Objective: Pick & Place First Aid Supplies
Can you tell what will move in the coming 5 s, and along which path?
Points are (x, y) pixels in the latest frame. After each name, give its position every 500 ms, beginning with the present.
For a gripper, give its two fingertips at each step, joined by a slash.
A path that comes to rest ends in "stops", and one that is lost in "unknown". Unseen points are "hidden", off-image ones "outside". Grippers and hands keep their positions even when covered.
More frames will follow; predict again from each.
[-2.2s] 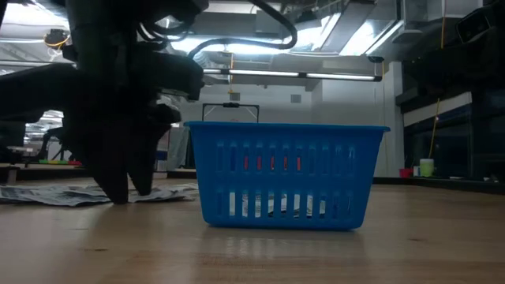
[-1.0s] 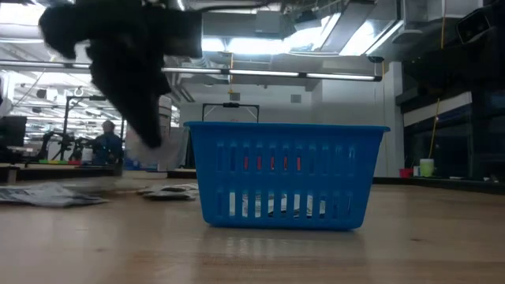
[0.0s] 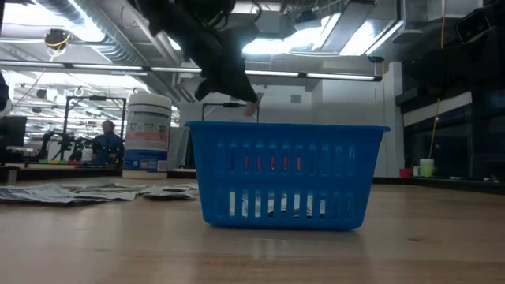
robot's left gripper: (256, 103)/(256, 103) (252, 106)/(252, 106) (264, 127)/(264, 127) (260, 133)/(262, 133) (258, 121)/(263, 119) (256, 105)/(258, 103) (239, 88)/(235, 82) (185, 120)/(181, 117) (182, 159)/(182, 158) (182, 184)/(185, 184) (179, 193)/(181, 193)

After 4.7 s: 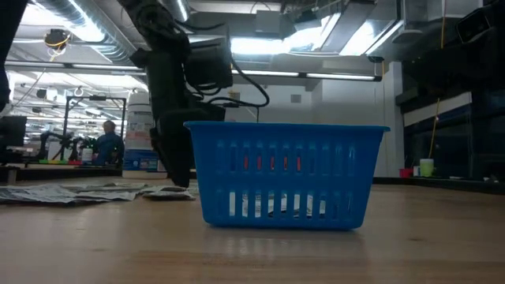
white first aid packet: (177, 189) (178, 184) (179, 179) (185, 172) hidden (245, 114) hidden hidden hidden hidden hidden
robot's left gripper: (181, 190)/(184, 191) (178, 194)/(179, 194) (178, 188)/(178, 188) (203, 169)/(203, 169) (226, 142)/(226, 141) (250, 116)/(250, 116) (265, 123)/(265, 123) (267, 143)/(267, 143) (274, 143)/(272, 144) (264, 140)/(262, 142) (267, 122)/(265, 122)

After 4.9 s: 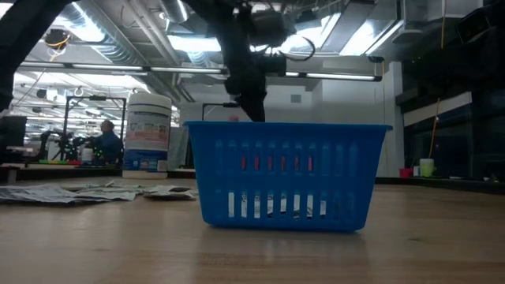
white first aid packet: (63, 197) (63, 197) (63, 197) (63, 197) (63, 197) (63, 197) (64, 199) (66, 199) (81, 160) (137, 88) (187, 62)
robot's left gripper: (264, 127)/(263, 128) (263, 92)/(259, 90) (192, 67)/(174, 59) (130, 73)/(101, 62) (89, 122)/(52, 115) (58, 183)/(14, 184) (71, 206)/(32, 214) (54, 220)/(53, 220) (72, 169)/(72, 169) (132, 59)/(132, 58) (233, 31)/(233, 31)

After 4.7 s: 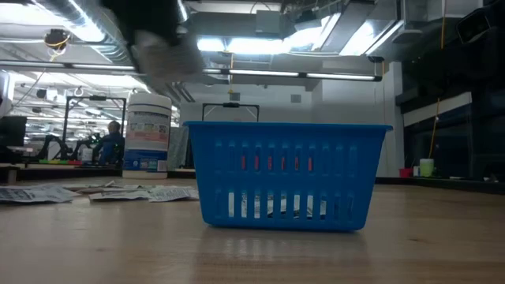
white first aid packet: (167, 57) (201, 65) (234, 74) (261, 80) hidden hidden hidden hidden hidden hidden hidden
robot's left gripper: (178, 44)/(178, 44) (258, 29)/(258, 29) (278, 47)/(278, 47) (264, 81)/(264, 81) (264, 110)/(264, 110) (263, 129)/(263, 129) (259, 132)/(259, 133) (264, 118)/(265, 119) (273, 85)/(272, 85) (241, 69)/(235, 67) (145, 59)/(129, 50)

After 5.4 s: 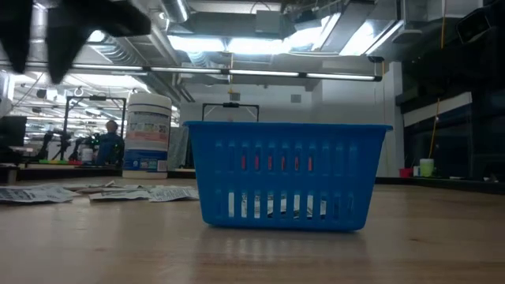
white printed sachet: (28, 194) (28, 194) (27, 193) (26, 192) (25, 191) (46, 123) (113, 47) (199, 44) (249, 86) (266, 147) (266, 169)
robot's left gripper: (50, 82)/(16, 72) (2, 143)/outside outside (4, 209)/outside (17, 188)/(17, 188) (32, 109)/(32, 109) (108, 26)/(108, 26) (202, 27)/(202, 27) (259, 71)/(259, 71) (266, 139)/(266, 139) (268, 145)/(266, 142)

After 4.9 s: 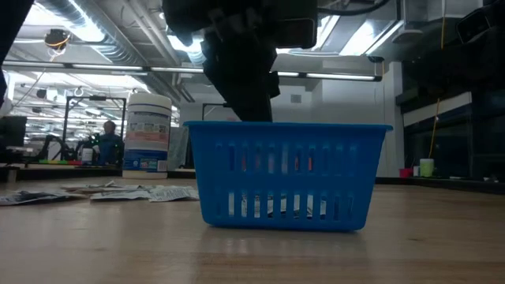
white printed sachet: (267, 159) (263, 207) stops
white first aid packet: (43, 196) (43, 196) (43, 196) (43, 196) (43, 196) (43, 196) (43, 196) (44, 195) (46, 191) (85, 145) (179, 91)
robot's left gripper: (268, 144)/(266, 142) (272, 113)/(266, 104) (226, 59)/(217, 46) (137, 67)/(119, 56) (72, 109)/(46, 105) (43, 166)/(11, 168) (42, 185)/(11, 190) (38, 199)/(14, 204) (23, 198)/(23, 198) (71, 133)/(70, 133) (186, 67)/(186, 67)

